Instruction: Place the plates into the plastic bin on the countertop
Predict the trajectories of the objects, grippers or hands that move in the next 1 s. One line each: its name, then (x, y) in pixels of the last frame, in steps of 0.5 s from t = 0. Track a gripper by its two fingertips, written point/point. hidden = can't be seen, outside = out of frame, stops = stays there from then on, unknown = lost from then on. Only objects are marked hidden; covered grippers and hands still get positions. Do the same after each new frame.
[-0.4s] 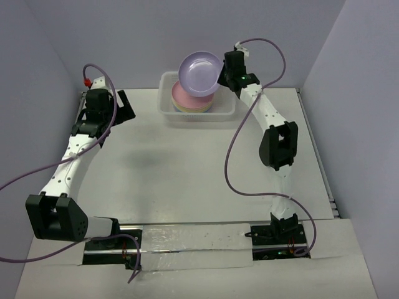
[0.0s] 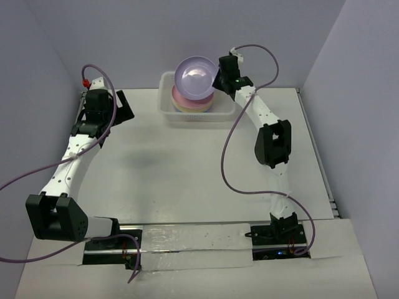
purple plate: (196, 78) (194, 90) (193, 92)
robot's left gripper: (110, 118)/(130, 110) (111, 115)/(131, 110) (111, 128)/(132, 126)
robot's right gripper: (216, 84)/(216, 84) (206, 79)/(225, 83) (247, 111)/(270, 113)

